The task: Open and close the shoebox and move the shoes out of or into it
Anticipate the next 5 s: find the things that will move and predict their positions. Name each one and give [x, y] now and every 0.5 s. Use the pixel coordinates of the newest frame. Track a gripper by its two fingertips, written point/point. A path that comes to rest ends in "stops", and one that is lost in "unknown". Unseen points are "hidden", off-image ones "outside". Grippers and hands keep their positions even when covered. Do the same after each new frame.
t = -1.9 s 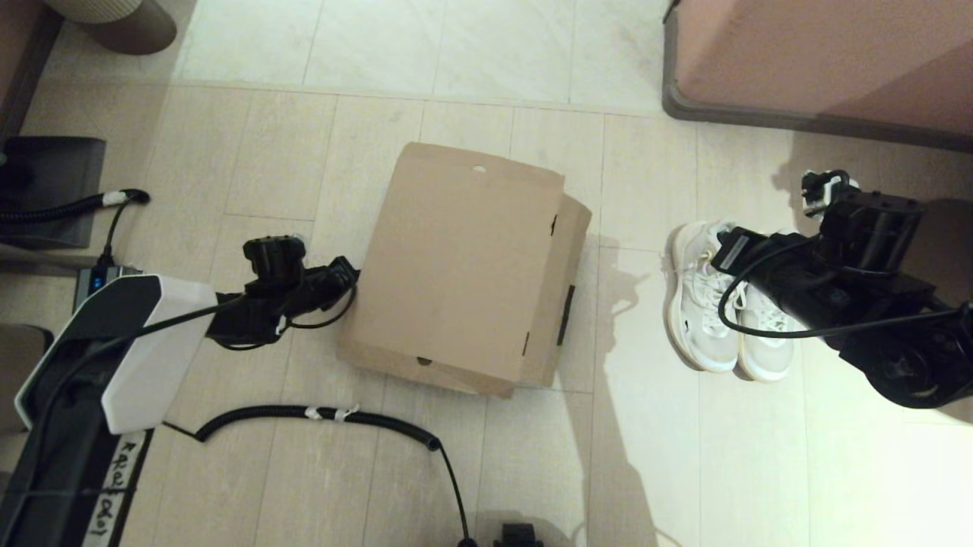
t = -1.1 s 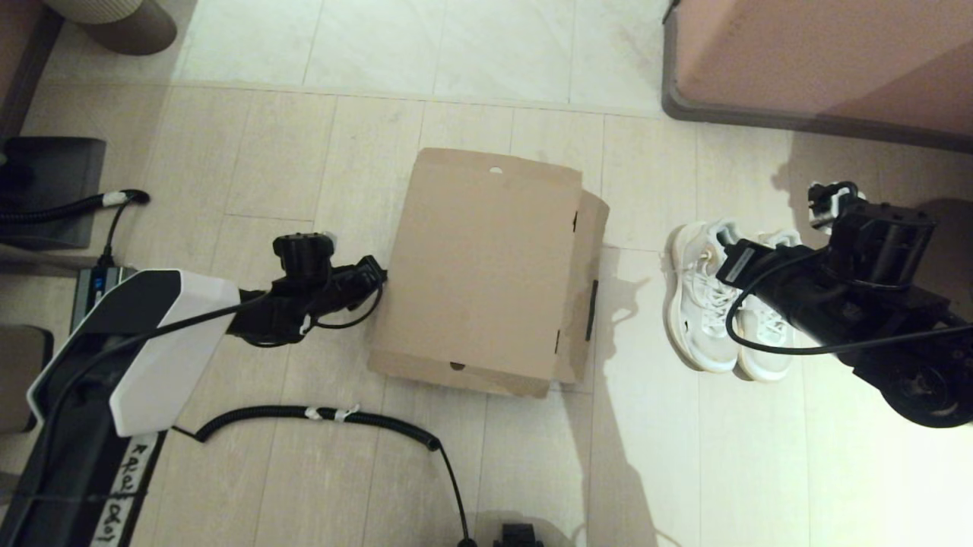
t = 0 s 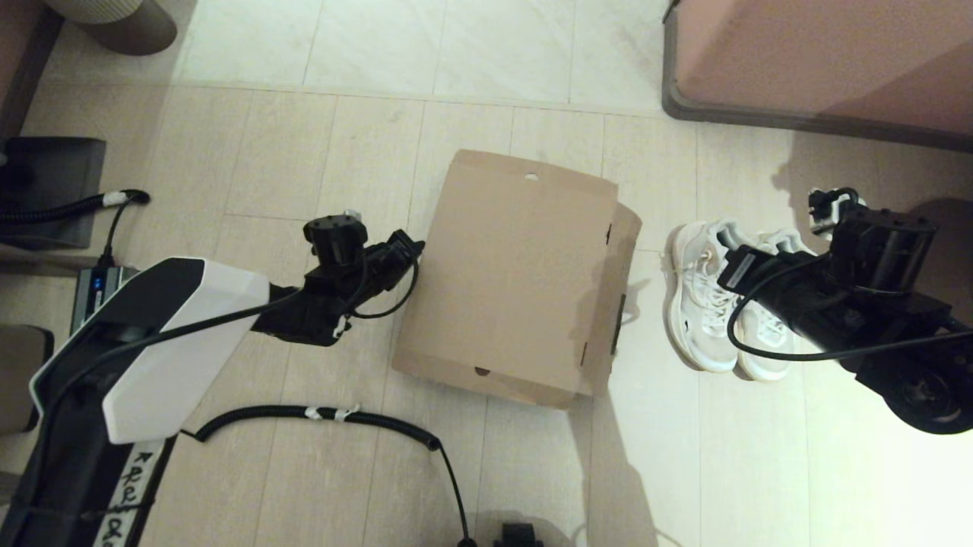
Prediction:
brown cardboard shoebox: [517, 280] [535, 286] [549, 290] stops
robot's left gripper: [416, 228]/[417, 227] [421, 256]/[422, 255] [436, 289]/[437, 288] [423, 278]/[424, 278] [320, 249]/[322, 248] [56, 406]/[60, 405] outside outside outside [140, 325]/[141, 323] [189, 316]/[191, 315]
robot's right gripper: [732, 253]/[734, 254] [746, 255]/[748, 256] [754, 248]/[756, 249] [791, 244]/[793, 245] [915, 340]/[918, 341] outside outside outside outside [819, 360]/[821, 361] [696, 329]/[707, 334]

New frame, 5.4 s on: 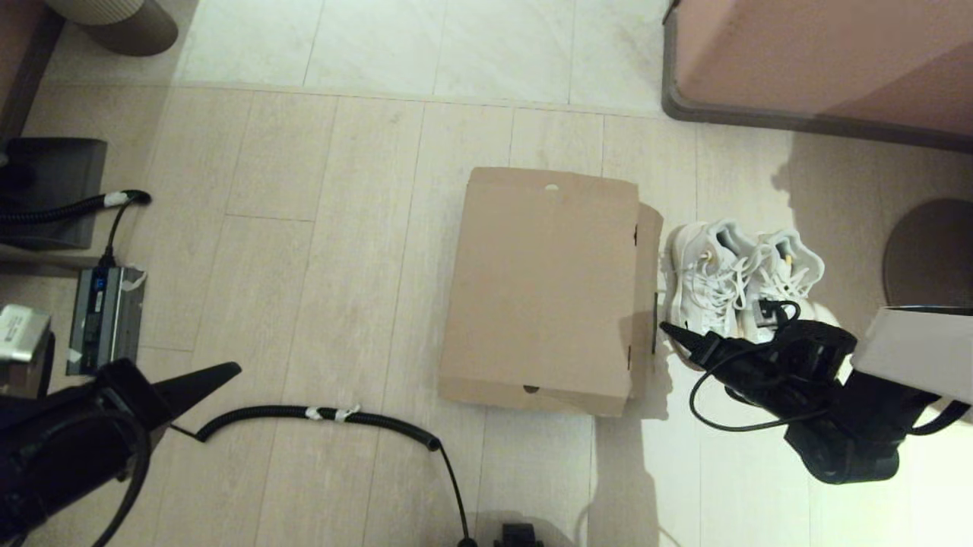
brown cardboard shoebox: [549, 290] [549, 290] [549, 290] [548, 287] [547, 283] [547, 276] [543, 266] [527, 254] [507, 242] [485, 245] [456, 257]
robot's left gripper: [211, 345]/[212, 344] [216, 366]/[217, 364] [213, 366]/[214, 364] [211, 362]/[212, 360] [206, 357]/[207, 356] [194, 353]/[195, 351] [188, 353]/[189, 352] [177, 369]/[178, 368] [167, 372]/[168, 371] [150, 402]/[150, 402] [144, 421]/[142, 423]
robot's right gripper: [665, 325]/[684, 338] [655, 304]/[666, 332] [655, 286]/[657, 322] [656, 276]/[652, 316] [666, 251]/[654, 295] [681, 220]/[662, 270] [692, 181]/[659, 244] [679, 133]/[630, 213] [626, 96]/[567, 200] [494, 121]/[454, 229] [366, 164]/[356, 257]

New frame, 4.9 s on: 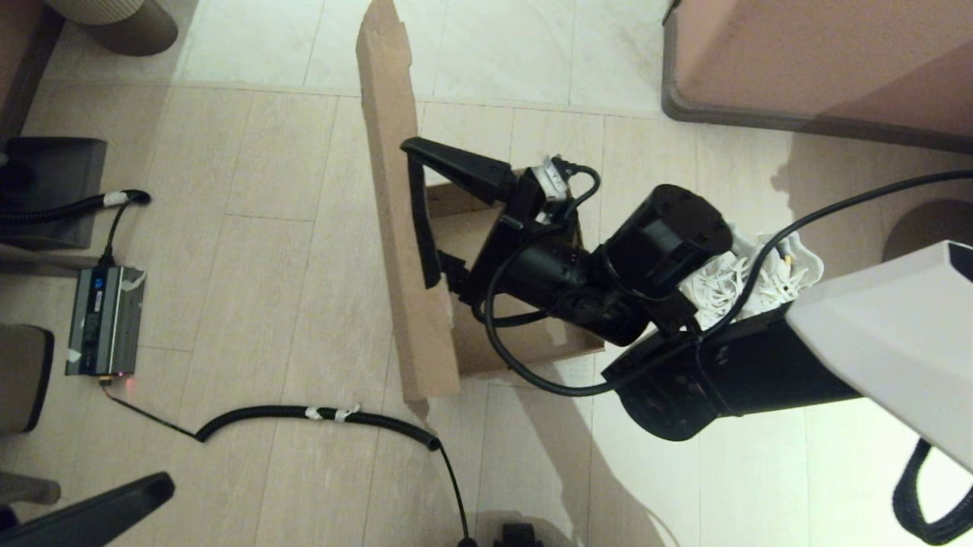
brown cardboard shoebox: [474, 252] [405, 271] [404, 292] [420, 292] [424, 292] [424, 292] [424, 292] [424, 292] [424, 292] [423, 292] [434, 284]
robot's left gripper: [135, 424]/[133, 425] [175, 438]/[173, 439] [175, 433]/[174, 434] [197, 376]/[198, 376] [235, 354]/[237, 353] [229, 358]/[231, 357] [234, 353]/[235, 352] [240, 357]/[242, 356] [239, 360]/[241, 359] [237, 367]/[239, 366] [228, 362]/[230, 362]
robot's right gripper: [408, 142]/[390, 239] [267, 230]/[280, 316] [289, 259]/[311, 327] [534, 173]/[528, 232] [645, 190]/[644, 216] [849, 225]/[851, 226] [722, 189]/[727, 190] [589, 212]/[623, 213] [551, 222]/[595, 221] [571, 237]/[573, 237] [587, 228]/[590, 228]

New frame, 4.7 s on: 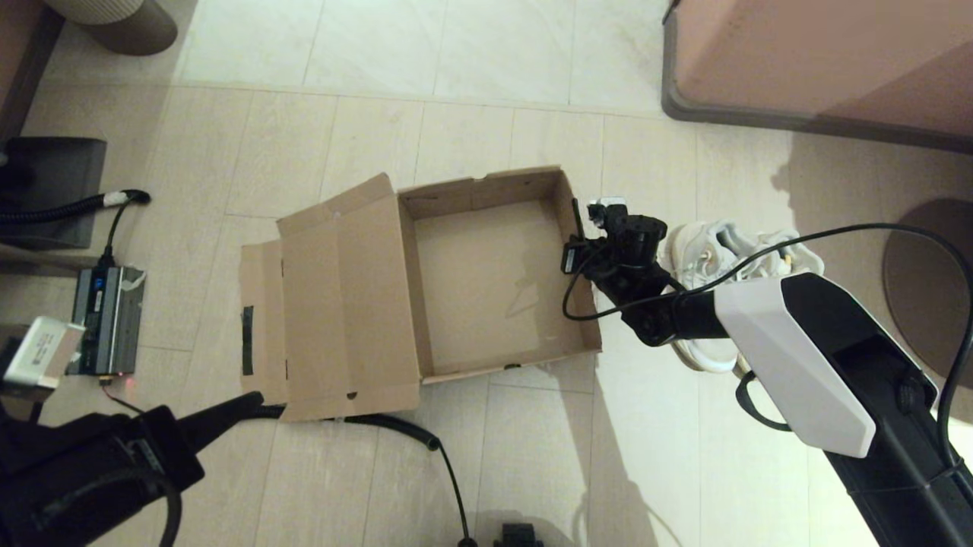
brown cardboard shoebox: [421, 292] [445, 278] [466, 282] [487, 287] [478, 296] [476, 302] stops
robot's left gripper: [234, 366]/[236, 365] [220, 361]/[222, 360] [207, 363]/[209, 362] [209, 364]/[211, 363] [210, 371]/[212, 370] [210, 377]/[212, 376] [208, 378]/[210, 377] [208, 378]/[210, 377] [210, 379]/[212, 378] stops
robot's right gripper: [575, 236]/[577, 236] [602, 228]/[605, 228] [644, 235]/[646, 235] [653, 255]/[655, 255] [640, 272]/[642, 272] [639, 273]/[642, 273] [631, 276]/[654, 275] [672, 231]/[722, 234] [738, 219]/[801, 225] [750, 244]/[814, 252] [731, 264]/[791, 271]

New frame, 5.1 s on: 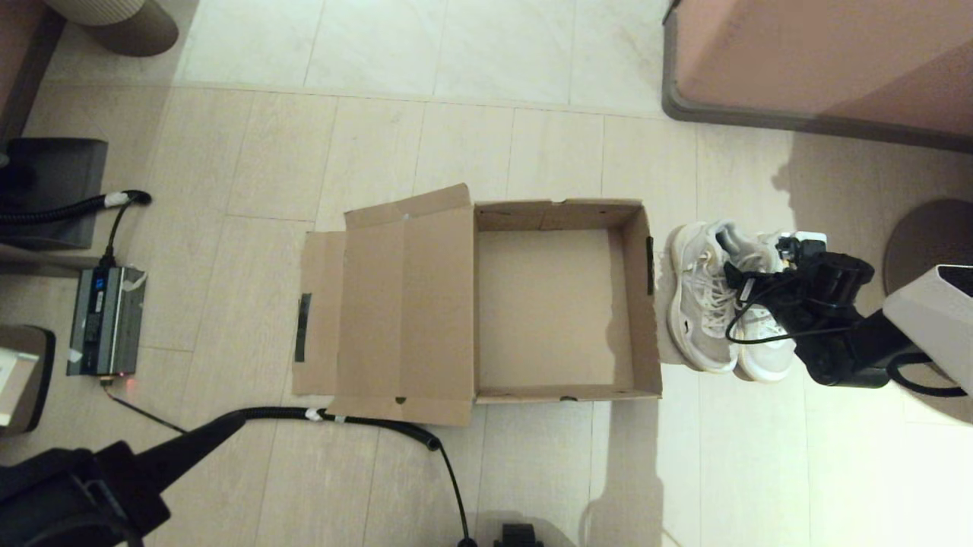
white sneaker: [705, 296] [707, 295] [711, 289] [737, 234] [741, 189] [694, 188] [631, 209] [587, 275] [564, 296] [544, 313] [532, 318]
white sneaker: [774, 305] [771, 303] [772, 297] [798, 248] [813, 205] [770, 204] [708, 225] [660, 286] [634, 306] [610, 322] [597, 324]
robot's left gripper: [214, 384]/[216, 383] [216, 387]/[218, 386] [218, 387]/[220, 386] [213, 386]/[215, 385] [217, 398]/[218, 397] [221, 410]/[223, 409] [219, 416]/[220, 415] [220, 417]/[222, 416] [227, 420]/[228, 419] [224, 427]/[225, 426] [222, 436]/[224, 436]
robot's right gripper: [729, 265]/[788, 272] [734, 260]/[765, 264] [744, 253]/[760, 255] [787, 206]/[806, 208] [814, 136]/[835, 138] [760, 129]/[780, 134] [679, 167]/[699, 172] [629, 230]/[647, 234] [598, 259]/[615, 263] [574, 271]/[589, 274] [556, 263]/[592, 270]

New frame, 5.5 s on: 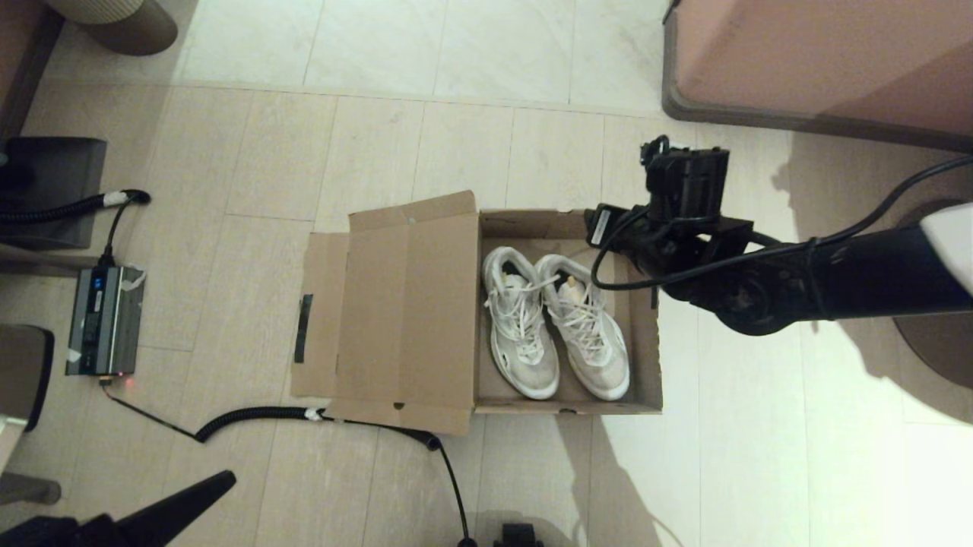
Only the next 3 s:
robot's left gripper: [206, 435]/[208, 434] [131, 432]/[133, 431] [61, 536]/[64, 535] outside outside outside outside
robot's right gripper: [588, 209]/[637, 222] [842, 138]/[846, 139] outside outside stops

